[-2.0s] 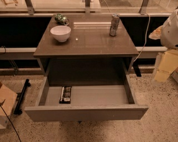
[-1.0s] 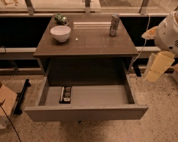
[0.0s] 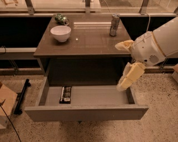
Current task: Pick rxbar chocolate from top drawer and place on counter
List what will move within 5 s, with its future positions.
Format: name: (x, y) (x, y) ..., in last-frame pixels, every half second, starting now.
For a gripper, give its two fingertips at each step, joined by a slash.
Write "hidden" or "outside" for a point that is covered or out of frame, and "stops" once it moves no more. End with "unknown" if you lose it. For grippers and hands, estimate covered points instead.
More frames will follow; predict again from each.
robot gripper with yellow fingers: (116, 46)/(119, 89) (101, 49)/(105, 88) (99, 51)/(101, 90) (94, 54)/(95, 92) (88, 59)/(88, 94) (83, 62)/(83, 95) (78, 66)/(78, 97) (77, 67)/(76, 97) (74, 69)/(74, 98) (72, 71)/(72, 99) (70, 73)/(70, 101)

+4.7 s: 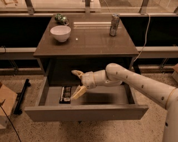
black rxbar chocolate bar: (66, 95) (66, 95) (66, 95) (66, 95) (65, 95) (65, 95) (65, 94) (65, 93) (65, 93) (65, 88) (65, 74)
robot gripper with yellow fingers: (72, 72)/(71, 99) (70, 74)/(69, 101) (68, 76)/(67, 103) (66, 78)/(66, 104) (65, 80)/(64, 104) (65, 83)/(63, 104) (63, 85)/(61, 101) (63, 86)/(60, 99) (63, 86)/(60, 99) (63, 81)/(61, 94) (61, 66)/(61, 82)

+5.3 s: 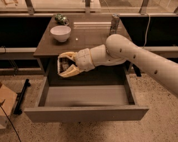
black rxbar chocolate bar: (63, 66) (65, 66) (69, 70) (73, 67) (77, 64) (77, 64) (76, 64) (81, 60) (86, 52) (95, 40) (104, 30)
robot gripper with yellow fingers: (59, 57)/(59, 74) (61, 58)/(61, 75) (66, 61)/(64, 77) (71, 59)/(67, 73) (76, 56)/(71, 70) (75, 56)/(71, 70) (74, 57)/(71, 71) (77, 51)/(76, 67) (83, 44)/(80, 59) (94, 32)/(88, 46) (105, 24)/(97, 36)

